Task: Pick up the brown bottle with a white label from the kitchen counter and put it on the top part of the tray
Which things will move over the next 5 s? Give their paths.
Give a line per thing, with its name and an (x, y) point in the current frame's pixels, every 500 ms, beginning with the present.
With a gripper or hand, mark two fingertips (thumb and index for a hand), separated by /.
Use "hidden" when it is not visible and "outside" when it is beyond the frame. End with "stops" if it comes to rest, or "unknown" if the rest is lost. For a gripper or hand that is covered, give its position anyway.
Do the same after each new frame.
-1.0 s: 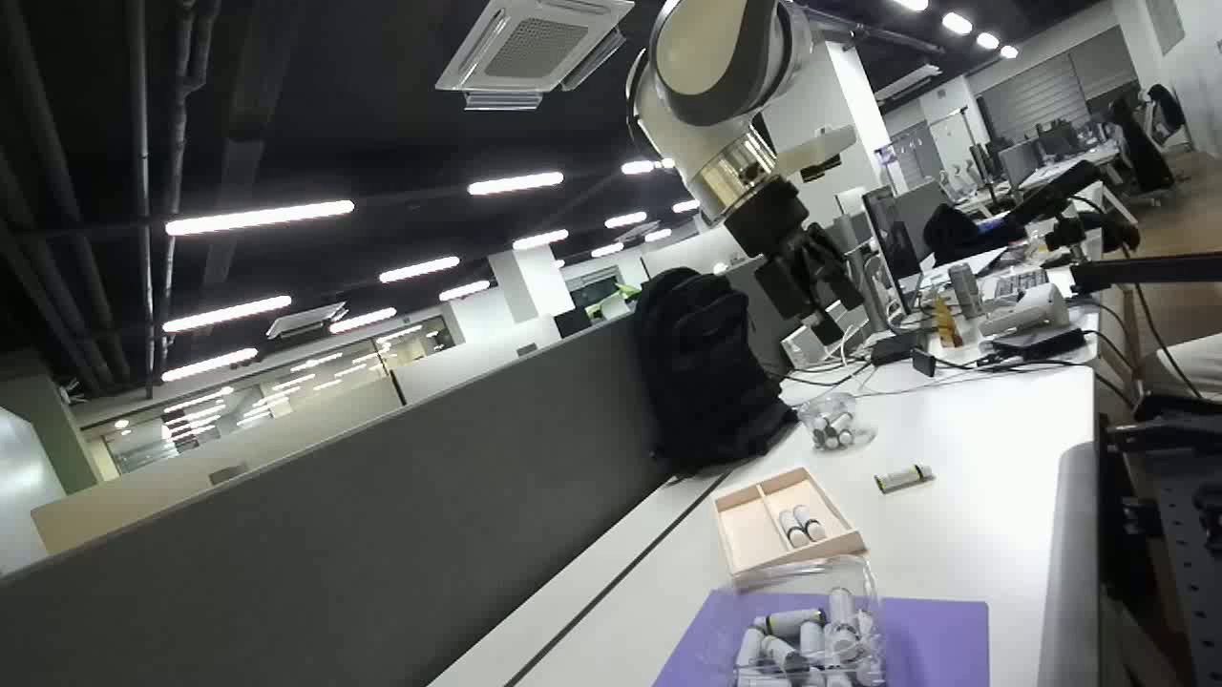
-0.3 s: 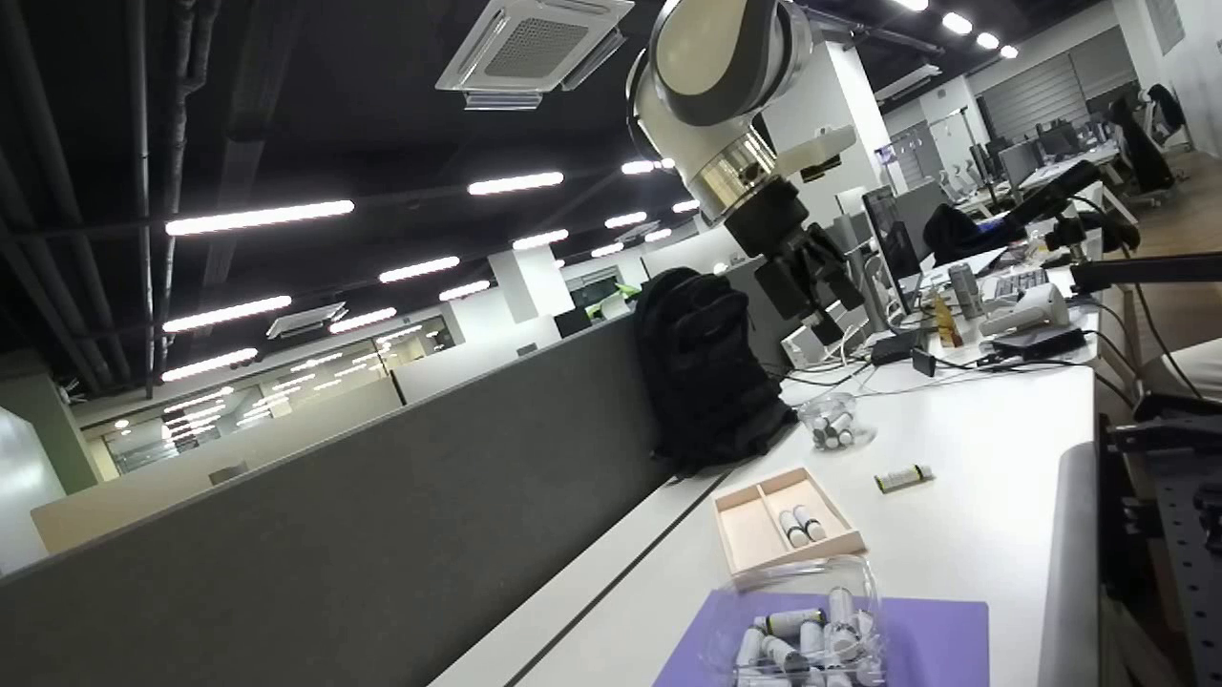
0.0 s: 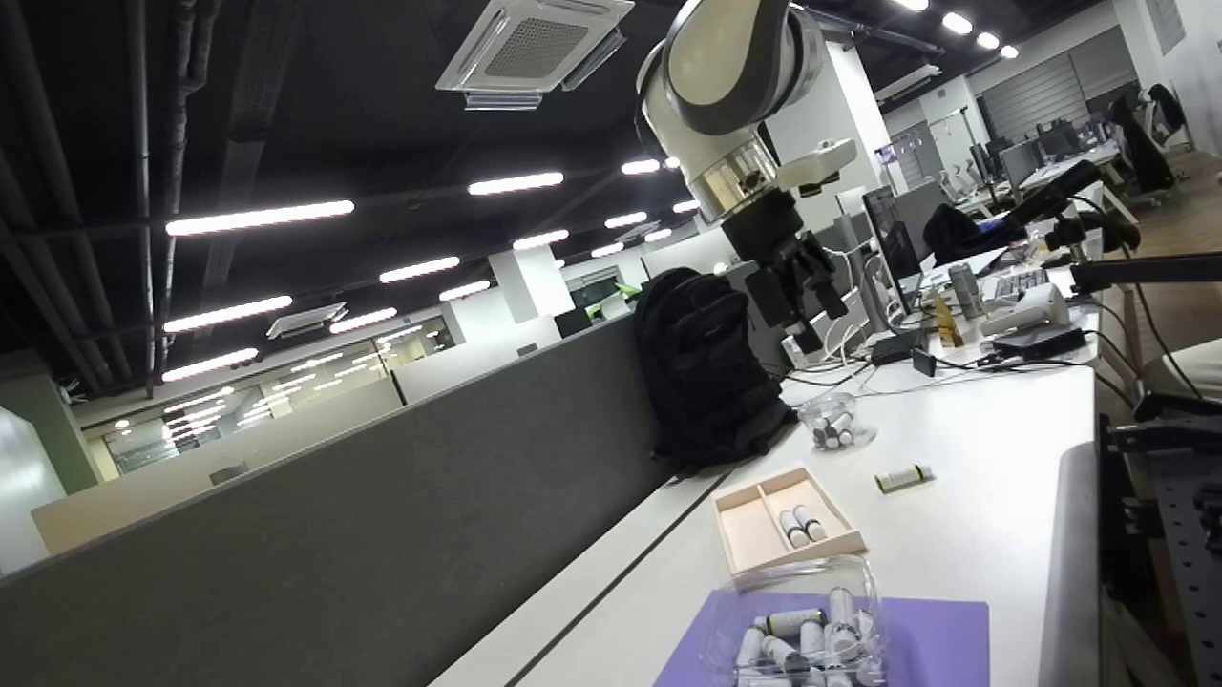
small brown bottle with white label: (903, 477) (903, 477) (903, 477) (903, 477) (903, 477) (899, 477) (886, 477) (872, 481) stops
operator's hand: outside (1170, 233)/(1149, 250) outside (1203, 233)/(1184, 252) (1155, 285)/(1144, 298) (1128, 288)/(1117, 303) (1153, 290)/(1140, 307) (1164, 287)/(1154, 302) (1171, 287)/(1160, 300) (1170, 278)/(1156, 292) (1158, 247)/(1142, 262)
gripper: (836, 316)/(813, 347) (856, 358)/(828, 381) (882, 381)/(874, 399) (880, 379)/(878, 404) (912, 413)/(917, 440) (900, 435)/(905, 457) (884, 459)/(887, 472) (870, 471)/(871, 476) (864, 465)/(867, 481) (861, 466)/(866, 486) (868, 479)/(870, 487)

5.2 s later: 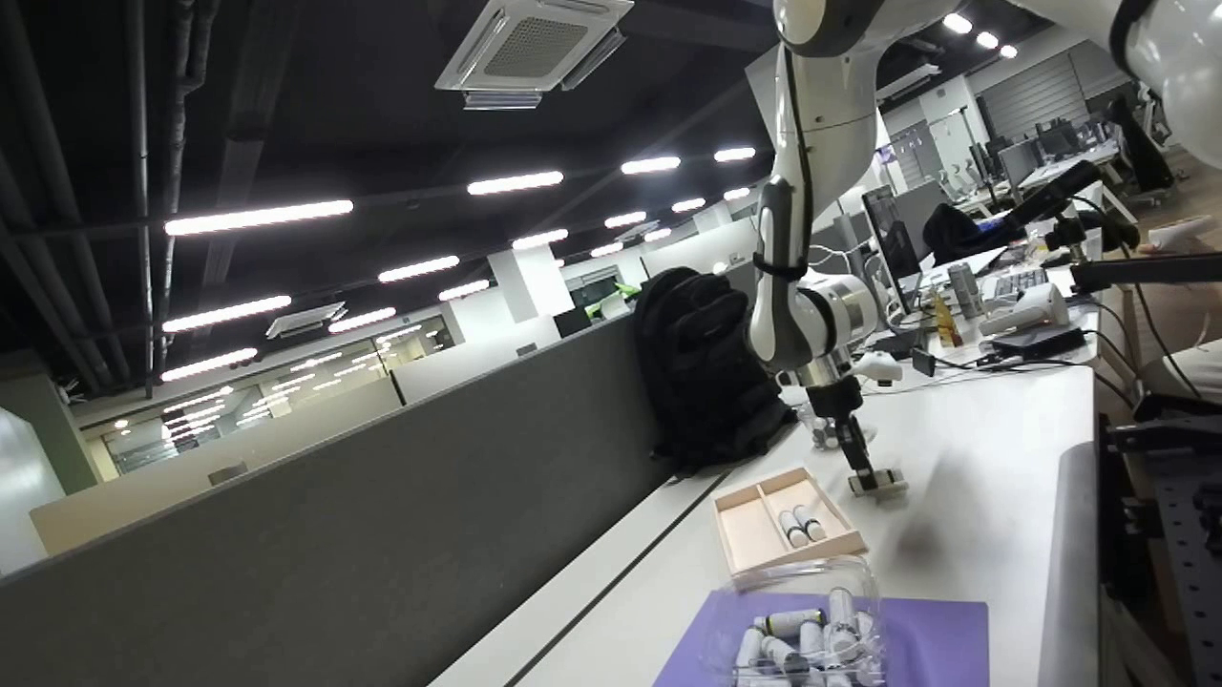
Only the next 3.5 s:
small brown bottle with white label: (873, 481) (821, 443) (774, 450) (750, 472) (736, 497) (745, 516) (752, 532) (753, 539)
operator's hand: (1153, 235)/(1136, 250) (1103, 217)/(1088, 232) (1115, 235)/(1101, 250) (1137, 247)/(1123, 269) (1160, 259)/(1145, 286) (1167, 284)/(1152, 298) (1164, 239)/(1146, 252) (1168, 175)/(1148, 189)
gripper: (869, 479)/(871, 485) (825, 446)/(824, 451) (765, 440)/(762, 446) (739, 481)/(733, 489) (731, 494)/(725, 501) (745, 514)/(738, 523) (751, 519)/(738, 534) (745, 482)/(717, 509)

